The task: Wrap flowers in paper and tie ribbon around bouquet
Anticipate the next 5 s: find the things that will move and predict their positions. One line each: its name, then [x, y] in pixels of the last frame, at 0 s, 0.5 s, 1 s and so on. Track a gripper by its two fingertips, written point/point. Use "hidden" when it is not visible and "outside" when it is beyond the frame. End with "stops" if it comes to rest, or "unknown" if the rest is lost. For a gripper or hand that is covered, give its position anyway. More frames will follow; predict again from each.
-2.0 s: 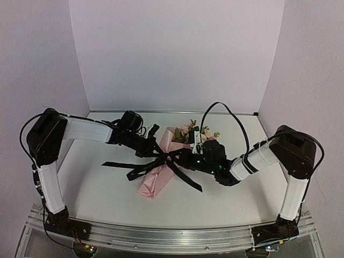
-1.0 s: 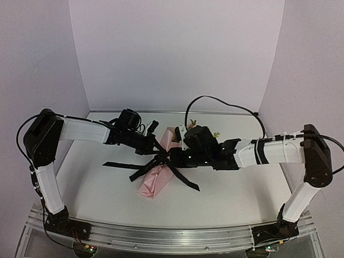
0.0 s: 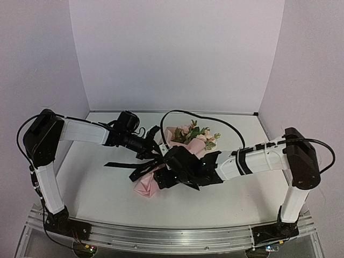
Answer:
pink-wrapped flower bouquet: [173, 156] [173, 156] [176, 156] [180, 155] stops
black ribbon: [155, 164] [154, 165] [158, 166] [162, 168] [163, 168] [167, 170] [173, 170] stops
left gripper: [163, 155]/[161, 157] [162, 155]/[161, 157] [164, 155]/[162, 157] [165, 156]/[164, 158] [171, 155]/[169, 157] [183, 154]/[181, 156] [184, 146]/[182, 148] [182, 150]/[180, 153] [180, 156]/[179, 158] [180, 151]/[179, 153] [178, 148]/[177, 150]
right gripper: [154, 174]/[161, 188] [147, 172]/[155, 187] [160, 177]/[167, 192] [175, 183]/[182, 198] [177, 177]/[184, 194] [177, 170]/[185, 184] [172, 172]/[175, 185] [175, 171]/[178, 185] [178, 169]/[184, 184] [175, 168]/[181, 184] [169, 167]/[176, 184]

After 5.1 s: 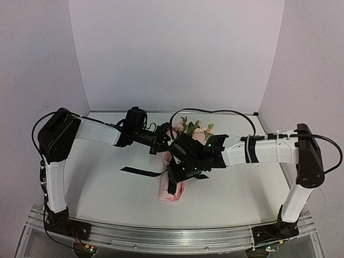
left gripper: [178, 147]/[177, 149] [175, 149]/[174, 151] [172, 151]/[171, 153] [164, 154]/[163, 156] [161, 156]/[160, 159] [161, 158]/[160, 160] [161, 158]/[160, 161] [161, 158]/[160, 160] [161, 157]/[160, 159] [159, 155]/[158, 157] [153, 153]/[152, 156]
right gripper: [168, 167]/[174, 183] [171, 164]/[177, 180] [177, 158]/[182, 175] [183, 158]/[190, 173] [188, 158]/[195, 171] [191, 157]/[197, 169] [193, 157]/[199, 168] [188, 164]/[193, 176] [183, 171]/[189, 183] [184, 174]/[190, 187] [190, 177]/[196, 191]

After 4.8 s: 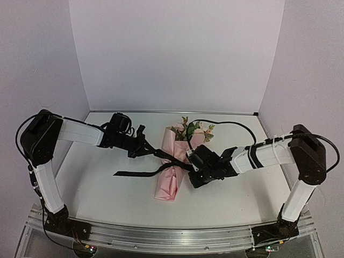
black ribbon: [168, 166] [169, 166] [169, 167] [170, 167] [170, 167] [170, 167] [170, 167] [172, 167] [173, 168] [174, 169] [175, 170]
left gripper: [156, 151]/[155, 153] [149, 155]/[148, 158] [145, 156]/[144, 159] [145, 156]/[144, 159] [145, 156]/[144, 159] [145, 154]/[144, 157] [146, 154]/[145, 156] [145, 154]/[144, 156] [143, 156]/[142, 158] [140, 158]/[139, 160] [138, 159]/[137, 162]
right gripper: [189, 174]/[195, 188] [192, 181]/[197, 195] [194, 180]/[200, 194] [198, 176]/[202, 186] [198, 173]/[203, 182] [194, 174]/[200, 183] [190, 171]/[196, 181] [195, 174]/[201, 184] [199, 174]/[204, 185] [203, 174]/[206, 185] [205, 172]/[207, 182]

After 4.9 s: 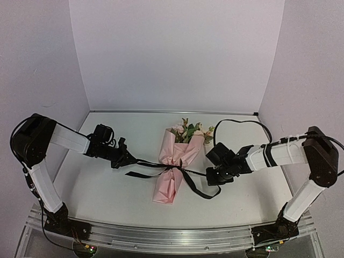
left gripper: [138, 160]/[137, 162] [144, 155]/[138, 160] [158, 147]/[149, 151] [165, 151]/[156, 154] [166, 160]/[158, 162] [165, 162]/[161, 164] [164, 162]/[160, 164] [162, 163]/[155, 165] [160, 165]/[152, 167] [158, 168]/[150, 170] [156, 170]/[149, 172]
right gripper: [206, 174]/[209, 185] [194, 160]/[198, 166] [192, 155]/[195, 161] [183, 157]/[185, 163] [176, 159]/[178, 165] [176, 160]/[178, 165] [178, 161]/[180, 167] [192, 163]/[194, 169] [195, 162]/[198, 167] [197, 161]/[200, 166] [199, 161]/[204, 165]

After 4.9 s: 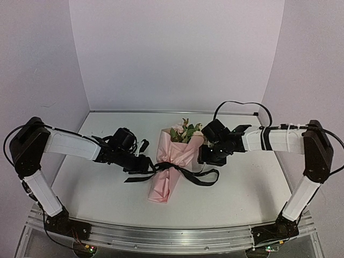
left gripper: [156, 171]/[148, 173] [159, 165]/[154, 168] [160, 161]/[156, 164] [160, 159]/[157, 162] [154, 154]/[150, 159] [150, 155]/[148, 159] [144, 158]/[143, 162] [138, 162]/[137, 165] stops
right gripper: [198, 160]/[203, 164] [206, 166]/[210, 170] [208, 169]/[211, 173] [209, 170]/[211, 175] [208, 173]/[209, 177] [202, 173]/[206, 179] [208, 172]/[211, 178] [214, 171]/[215, 176] [218, 168]/[220, 173] [223, 165]/[224, 170] [227, 163]/[229, 167]

